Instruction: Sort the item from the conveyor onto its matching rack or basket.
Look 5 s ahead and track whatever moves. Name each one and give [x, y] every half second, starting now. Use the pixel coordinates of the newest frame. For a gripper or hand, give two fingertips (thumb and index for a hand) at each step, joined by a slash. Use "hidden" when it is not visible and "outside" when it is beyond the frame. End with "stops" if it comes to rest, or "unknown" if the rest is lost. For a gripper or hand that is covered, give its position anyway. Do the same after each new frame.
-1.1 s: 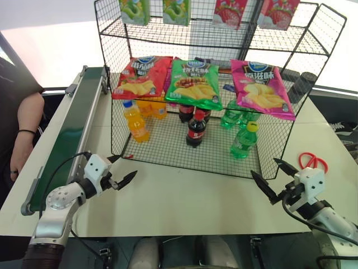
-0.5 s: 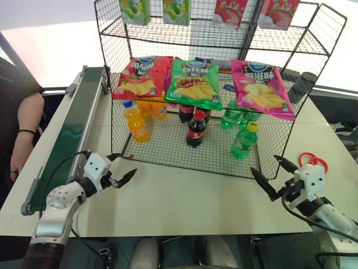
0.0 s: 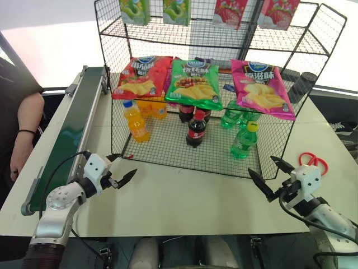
green soda bottle with yellow cap: [244, 141] [244, 141] [243, 141] [237, 143] [199, 136] [152, 104] [104, 73] [82, 67] [76, 82] [69, 97] [59, 117]
left gripper: [121, 154]/[137, 169] [122, 154]/[138, 168] [122, 154]/[138, 168] [122, 154]/[138, 168] [112, 152]/[130, 164] [87, 149]/[109, 155] [62, 146]/[89, 146] [46, 144]/[74, 140] stops
right gripper: [248, 168]/[270, 156] [248, 168]/[270, 156] [247, 168]/[270, 156] [246, 167]/[268, 155] [242, 167]/[264, 154] [235, 166]/[256, 153] [228, 166]/[248, 151] [207, 170]/[225, 152] [195, 176]/[212, 157] [187, 179]/[203, 160] [187, 179]/[203, 159]
human hand: [23, 173]/[16, 181] [96, 161]/[105, 164] [177, 151]/[201, 148] [209, 149]/[226, 146] [196, 134]/[204, 130] [145, 93]/[154, 94] [95, 53]/[103, 58] [74, 36]/[82, 44] outside outside outside

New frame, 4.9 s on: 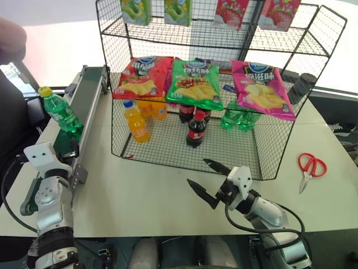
green soda bottle with yellow cap: [62, 112] [49, 134] [89, 143] [140, 148] [177, 152] [189, 155] [204, 154] [243, 145] [243, 140] stops
left gripper: [48, 142]/[74, 138] [47, 141]/[73, 137] [85, 143]/[108, 146] [134, 146]/[156, 156] [170, 148]/[189, 165] [184, 148]/[197, 171] [196, 147]/[204, 172] [172, 146]/[185, 166] [172, 151]/[184, 173] [170, 154]/[182, 175] [150, 151]/[164, 169]
right gripper: [187, 179]/[203, 159] [186, 179]/[202, 159] [184, 175]/[199, 154] [182, 170]/[196, 148] [181, 167]/[195, 146] [183, 165]/[197, 147] [191, 156]/[206, 143] [232, 141]/[254, 140] [232, 134]/[253, 134] [232, 140]/[256, 134] [234, 156]/[257, 146]

